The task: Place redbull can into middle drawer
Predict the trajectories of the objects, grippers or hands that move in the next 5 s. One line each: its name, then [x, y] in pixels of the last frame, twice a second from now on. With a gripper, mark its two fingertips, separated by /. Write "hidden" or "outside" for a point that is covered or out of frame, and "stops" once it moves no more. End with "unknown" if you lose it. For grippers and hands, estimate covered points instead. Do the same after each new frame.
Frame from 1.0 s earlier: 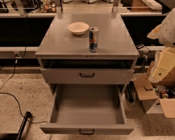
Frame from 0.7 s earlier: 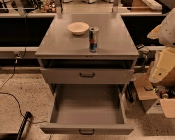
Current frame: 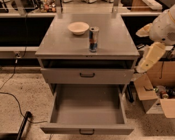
blue and silver Red Bull can: [94, 39] [94, 39] [94, 39] [94, 39] [94, 39] [94, 39] [94, 39] [95, 40] [99, 41] [109, 49] [111, 58]
robot gripper: [139, 71]/[137, 33] [127, 58]/[128, 28] [122, 52]/[123, 25] [114, 52]/[120, 27] [104, 49]/[115, 26] [96, 45]/[106, 25] [89, 42]/[97, 27] [88, 39]/[92, 31] [93, 39]/[94, 34] [103, 47]/[103, 40] [105, 56]/[106, 50]

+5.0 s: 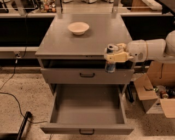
blue and silver Red Bull can: [111, 58] [115, 66] [125, 79] [124, 80] [123, 81] [122, 86] [120, 91] [115, 95] [110, 100] [108, 104] [106, 107]
robot gripper: [105, 56]/[106, 50] [110, 65]/[110, 58] [120, 80]/[119, 73] [119, 81]/[118, 74] [118, 82]/[118, 75] [116, 87]/[116, 80] [115, 92]/[115, 84] [110, 96]/[111, 88] [106, 100]/[107, 94] [103, 104]/[104, 98] [102, 108]/[102, 101]

